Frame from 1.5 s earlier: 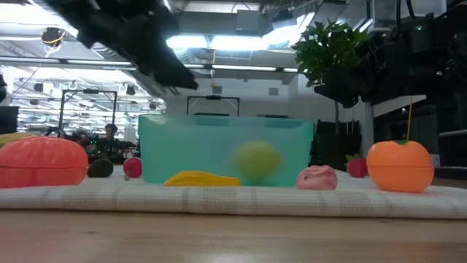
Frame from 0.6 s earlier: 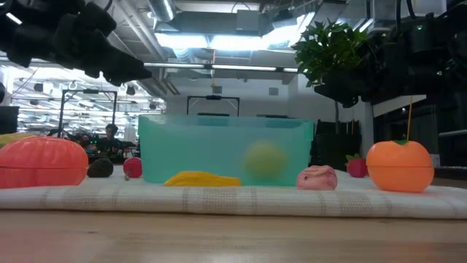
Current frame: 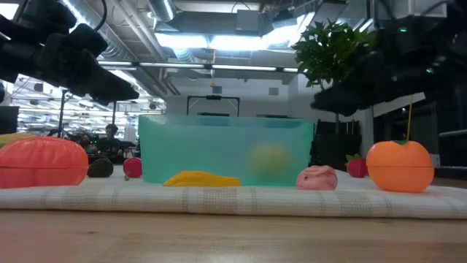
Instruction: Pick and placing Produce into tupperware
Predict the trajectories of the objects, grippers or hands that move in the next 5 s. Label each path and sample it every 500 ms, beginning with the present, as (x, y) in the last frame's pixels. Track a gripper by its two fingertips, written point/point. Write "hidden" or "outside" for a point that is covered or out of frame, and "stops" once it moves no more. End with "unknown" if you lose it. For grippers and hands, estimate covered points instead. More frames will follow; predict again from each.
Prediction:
yellow round fruit: hidden hidden hidden hidden hidden hidden hidden hidden (304, 161) hidden (285, 119)
robot's right gripper: (313, 100)/(310, 107) (307, 105)/(306, 108) (304, 116)/(305, 116) (295, 132)/(294, 132) (296, 151)/(294, 149) (295, 167)/(293, 164) (296, 174)/(294, 170) (296, 174)/(295, 170) (290, 161)/(289, 160) (279, 135)/(280, 136) (278, 134)/(279, 136)

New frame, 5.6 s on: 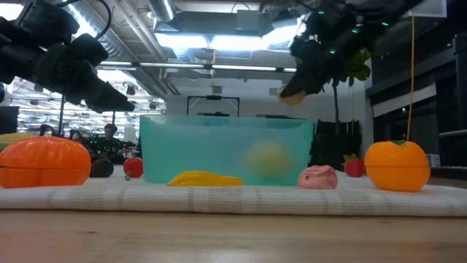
yellow round fruit: (291, 94) (302, 75) (304, 70) (301, 71) (263, 94) (255, 94) (254, 125) hidden hidden hidden hidden
robot's left gripper: (133, 108)/(126, 101) (134, 107)/(126, 100) (134, 107)/(126, 100) (134, 107)/(126, 100) (134, 107)/(126, 99) (133, 107)/(126, 100) (133, 107)/(126, 100) (134, 107)/(126, 100) (134, 107)/(126, 100) (131, 90)/(118, 78) (119, 90)/(107, 78)
robot's right gripper: (283, 95)/(284, 99) (292, 70)/(288, 79) (295, 63)/(288, 71) (289, 67)/(284, 76) (253, 93)/(250, 101) (247, 97)/(243, 104) (242, 133)/(238, 138) (242, 137)/(237, 144) (241, 133)/(236, 140) (246, 81)/(241, 90) (263, 89)/(257, 99)

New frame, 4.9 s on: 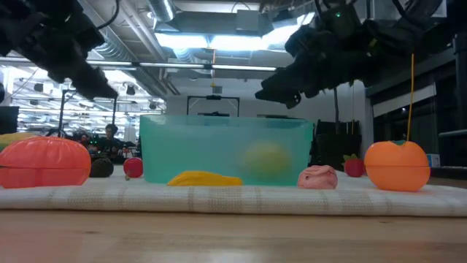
robot's left gripper: (117, 96)/(105, 84) (121, 85)/(109, 73) (128, 73)/(117, 61) (132, 84)/(126, 70) (128, 97)/(116, 78) (86, 118)/(73, 111) (57, 125)/(33, 121) (60, 125)/(36, 120) (62, 124)/(38, 119) (62, 124)/(42, 119) (58, 146)/(37, 149)

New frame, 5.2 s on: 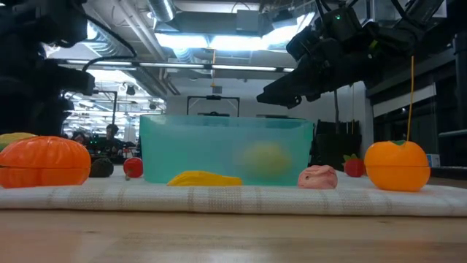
red fruit with dark green top: hidden hidden hidden hidden (77, 113) (82, 100) (89, 79) (97, 59) (104, 56) (117, 63) (144, 70)
robot's left gripper: (56, 154)/(34, 159) (64, 162)/(39, 172) (61, 166)/(40, 174) (53, 168)/(41, 173) (73, 146)/(63, 148) (99, 91)/(92, 86) (113, 64)/(105, 55) (115, 60)/(104, 51) (120, 63)/(111, 56) (134, 72)/(126, 66) (155, 84)/(150, 79)
robot's right gripper: (264, 92)/(257, 100) (264, 92)/(257, 100) (264, 92)/(257, 100) (264, 92)/(257, 100) (264, 92)/(257, 100) (264, 92)/(257, 100) (264, 94)/(258, 101) (267, 85)/(258, 95) (304, 55)/(294, 64) (321, 51)/(314, 60) (321, 52)/(314, 61)

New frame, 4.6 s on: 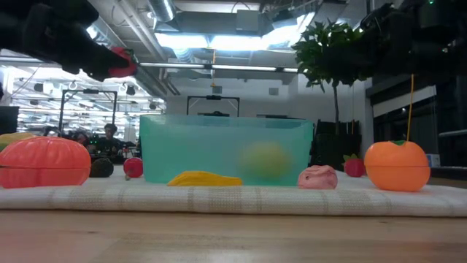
red fruit with dark green top: (120, 63) (147, 71) (181, 78) (209, 95) (212, 108) hidden hidden hidden (217, 159) stops
robot's left gripper: (137, 73)/(129, 67) (159, 83)/(154, 77) (193, 89)/(191, 84) (218, 107)/(219, 102) (215, 121)/(213, 117) (213, 128)/(211, 126) (210, 157)/(208, 157) (211, 155)/(209, 155) (210, 153)/(208, 154) (212, 104)/(210, 100) (182, 90)/(178, 84)
robot's right gripper: (321, 51)/(314, 61) (321, 52)/(314, 61) (320, 59)/(314, 68) (322, 75)/(316, 84) (322, 76)/(316, 85) (322, 80)/(316, 88) stops

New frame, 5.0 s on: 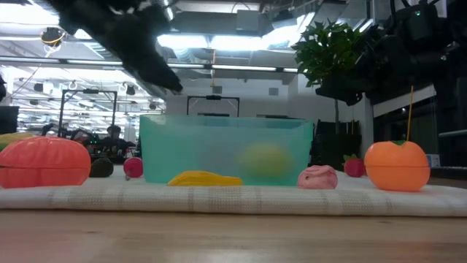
small red strawberry: (355, 167) (355, 167) (355, 167) (355, 167) (355, 167) (351, 166) (349, 166) (348, 166) (346, 165) (344, 163) (337, 150)
robot's left gripper: (180, 88)/(176, 82) (154, 75)/(149, 67) (146, 82)/(140, 76) (141, 82)/(135, 76) (140, 83)/(133, 78) (140, 83)/(133, 78) (139, 87)/(132, 82) stops
robot's right gripper: (322, 83)/(316, 92) (328, 89)/(321, 96) (350, 85)/(343, 95) (362, 115)/(356, 123) (364, 144)/(364, 149) (352, 163)/(359, 168) (342, 169)/(353, 174) (341, 169)/(352, 173) (345, 170)/(351, 173) (343, 169)/(348, 171) (331, 130)/(334, 134)

